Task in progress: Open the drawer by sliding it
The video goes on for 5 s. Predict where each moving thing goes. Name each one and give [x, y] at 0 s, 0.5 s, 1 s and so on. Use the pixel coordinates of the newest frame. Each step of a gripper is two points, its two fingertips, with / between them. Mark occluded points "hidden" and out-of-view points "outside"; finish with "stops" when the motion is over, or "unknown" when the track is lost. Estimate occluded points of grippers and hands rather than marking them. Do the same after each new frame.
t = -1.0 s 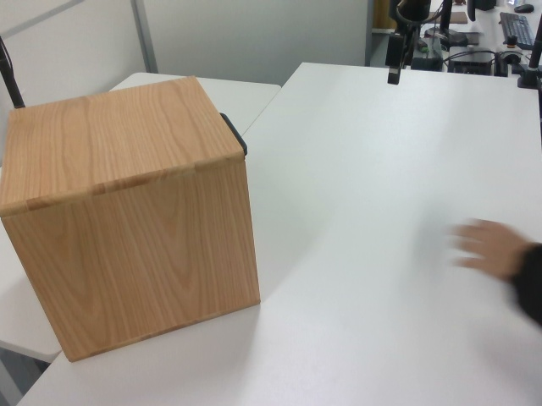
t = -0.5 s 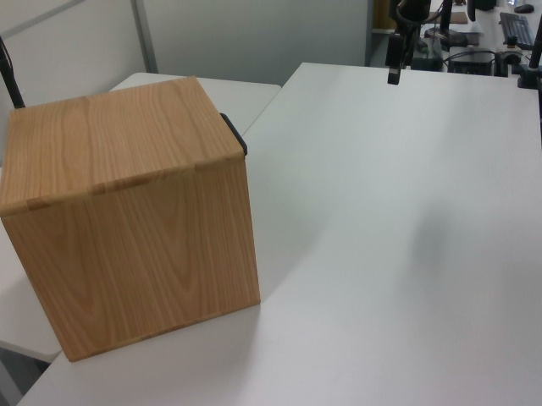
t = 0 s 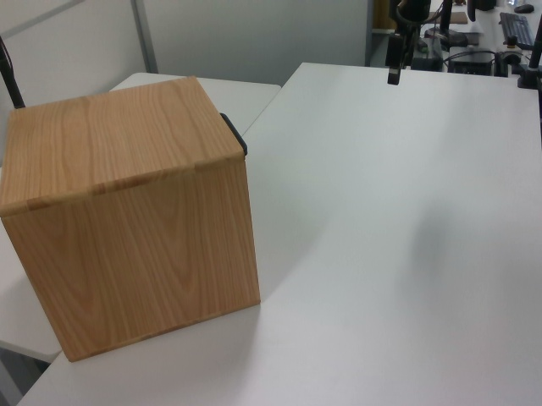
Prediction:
wooden drawer with black handle: [154, 171] [154, 171] [154, 171] [154, 171] [154, 171] [154, 171] [154, 171] [155, 170] [175, 165] [210, 157] [223, 154]
gripper: [405, 66]/[393, 84] [404, 67]/[392, 85] [395, 77]/[379, 88] [335, 77]/[307, 67] [264, 114]/[237, 96] [241, 138]/[218, 123] [232, 141]/[222, 134] [231, 141]/[225, 137] [248, 136]/[242, 132] [297, 119]/[291, 117] [328, 92]/[327, 91]

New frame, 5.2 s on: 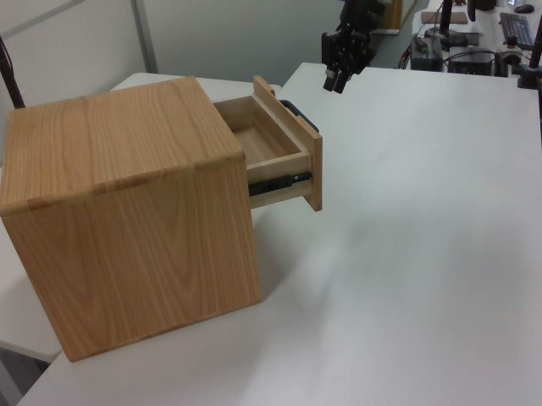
wooden drawer with black handle: [224, 154] [224, 154] [222, 154] [222, 154] [222, 154] [225, 153] [236, 151] [261, 145] [280, 140] stops
gripper: [336, 93]/[328, 91] [344, 95]/[320, 89] [328, 120]/[305, 117] [323, 114]/[300, 108] [312, 116]/[289, 109] [299, 119]/[290, 117] [298, 119]/[292, 117] [330, 112]/[325, 110] [347, 104]/[339, 103] [385, 75]/[359, 74] [417, 49]/[391, 61]

